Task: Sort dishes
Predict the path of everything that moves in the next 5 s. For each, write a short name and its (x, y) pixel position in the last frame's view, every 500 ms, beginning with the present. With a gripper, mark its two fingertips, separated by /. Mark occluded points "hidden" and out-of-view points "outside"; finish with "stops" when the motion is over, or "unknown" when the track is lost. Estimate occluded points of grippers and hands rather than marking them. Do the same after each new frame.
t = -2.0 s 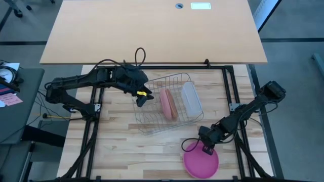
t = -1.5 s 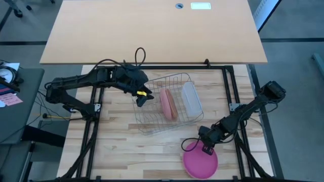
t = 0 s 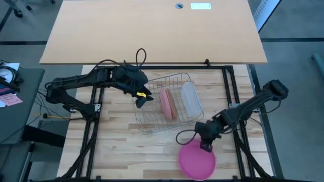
magenta plate: (197, 160) (192, 133) (199, 105) (243, 82) (247, 88) (239, 86) (221, 74) (195, 46) (187, 46) (188, 44) (187, 59)
robot's left gripper: (152, 94)/(153, 99) (153, 91)/(155, 95) (163, 72)/(165, 74) (160, 63)/(163, 64) (158, 60)/(162, 62) (158, 62)/(162, 64) (156, 62)/(160, 64) (148, 52)/(151, 54) (147, 54)/(151, 56) (146, 56)/(150, 58) (146, 58)/(150, 60)
robot's right gripper: (202, 144)/(202, 144) (192, 132)/(192, 132) (192, 94)/(192, 94) (222, 70)/(222, 70) (222, 85)/(222, 85) (208, 81)/(208, 81) (190, 66)/(190, 66) (192, 43)/(192, 43) (199, 52)/(199, 52) (204, 49)/(204, 49) (199, 60)/(199, 60)

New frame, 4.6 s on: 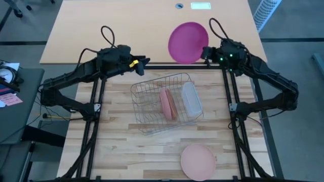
magenta plate: (188, 43) (186, 63) (184, 83) (186, 99) (193, 105) (185, 56) (183, 19) (189, 28) (195, 39) (193, 48) (190, 52)
robot's left gripper: (146, 56)/(150, 58) (146, 58)/(150, 60) (146, 58)/(150, 60) (146, 59)/(150, 61) (146, 60)/(150, 62) (146, 60)/(150, 62) (147, 61)/(151, 63) (150, 57)/(154, 59) (150, 49)/(154, 51) (148, 49)/(154, 52) (161, 55)/(169, 60)
robot's right gripper: (204, 48)/(204, 48) (199, 63)/(199, 63) (199, 81)/(199, 81) (191, 96)/(191, 96) (183, 95)/(183, 95) (178, 48)/(178, 48) (187, 29)/(187, 29) (206, 35)/(206, 35) (212, 41)/(212, 41) (210, 49)/(210, 49) (207, 52)/(207, 52)

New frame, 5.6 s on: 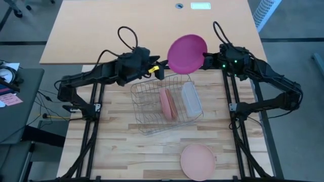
magenta plate: (187, 54) (184, 58) (181, 61) (180, 62) (179, 62) (177, 63) (177, 63) (176, 66) (158, 72) (158, 91) (160, 102)
robot's left gripper: (160, 56)/(167, 60) (162, 57)/(168, 61) (158, 58)/(165, 63) (159, 58)/(163, 61) (159, 58)/(160, 58) (162, 60)/(164, 61) (161, 59)/(161, 59) (159, 61)/(159, 61) (141, 69)/(142, 69) (143, 88)/(143, 88) (148, 100)/(149, 100)
robot's right gripper: (204, 54)/(204, 54) (200, 57)/(200, 57) (196, 60)/(196, 60) (196, 60)/(196, 60) (193, 61)/(193, 61) (193, 61)/(194, 61) (193, 62)/(193, 62) (194, 66)/(198, 64) (201, 72)/(207, 67) (192, 95)/(188, 87) (181, 118)/(176, 111)

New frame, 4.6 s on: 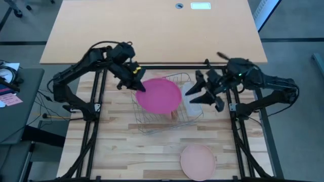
magenta plate: (158, 96) (160, 104) (158, 105) (156, 102) (156, 102) (156, 109) (155, 97) (154, 84) (157, 89) (151, 93) (145, 102)
robot's left gripper: (145, 91)/(145, 91) (148, 100)/(149, 100) (149, 98)/(149, 98) (148, 95)/(148, 95) (149, 92)/(150, 91) (149, 73)/(150, 73) (136, 42)/(138, 42) (126, 34)/(129, 35) (118, 35)/(122, 37) (119, 36)/(124, 39) (123, 43)/(126, 48)
robot's right gripper: (190, 101)/(186, 94) (178, 121)/(173, 114) (162, 123)/(159, 115) (158, 121)/(157, 117) (157, 117)/(157, 117) (156, 115)/(156, 114) (147, 86)/(147, 86) (151, 67)/(151, 67) (151, 76)/(151, 76) (150, 78)/(150, 78) (137, 93)/(137, 93)

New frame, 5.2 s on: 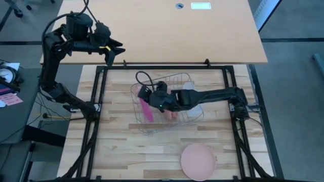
magenta plate: (146, 105) (156, 102) (165, 99) (171, 94) (172, 90) (164, 89) (167, 83) (188, 71) (191, 71) (183, 79) (171, 87)
robot's left gripper: (123, 45)/(125, 50) (122, 46)/(125, 50) (120, 45)/(123, 50) (120, 46)/(124, 49) (120, 45)/(123, 49) (122, 42)/(126, 45) (124, 40)/(128, 43) (125, 41)/(128, 44) (124, 40)/(128, 43) (126, 35)/(130, 37) (125, 36)/(129, 38)
robot's right gripper: (141, 93)/(141, 93) (149, 90)/(149, 90) (152, 88)/(152, 88) (155, 85)/(155, 85) (185, 86)/(185, 86) (174, 89)/(174, 89) (150, 81)/(150, 81) (180, 60)/(180, 60) (203, 89)/(203, 89) (192, 75)/(192, 75) (175, 72)/(175, 72)

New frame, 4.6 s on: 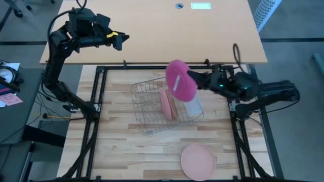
magenta plate: (181, 81) (168, 89) (159, 95) (154, 100) (160, 101) (161, 100) (158, 102) (158, 103) (160, 105) (162, 106) (162, 106)
robot's left gripper: (126, 35)/(130, 37) (125, 36)/(129, 39) (125, 38)/(129, 42) (125, 44)/(129, 47) stops
robot's right gripper: (188, 72)/(188, 72) (171, 75)/(171, 75) (159, 83)/(159, 83) (153, 90)/(153, 90) (156, 92)/(156, 92) (156, 88)/(156, 88) (152, 92)/(152, 92) (153, 92)/(153, 92) (154, 93)/(154, 93) (155, 95)/(155, 95) (156, 95)/(157, 95)

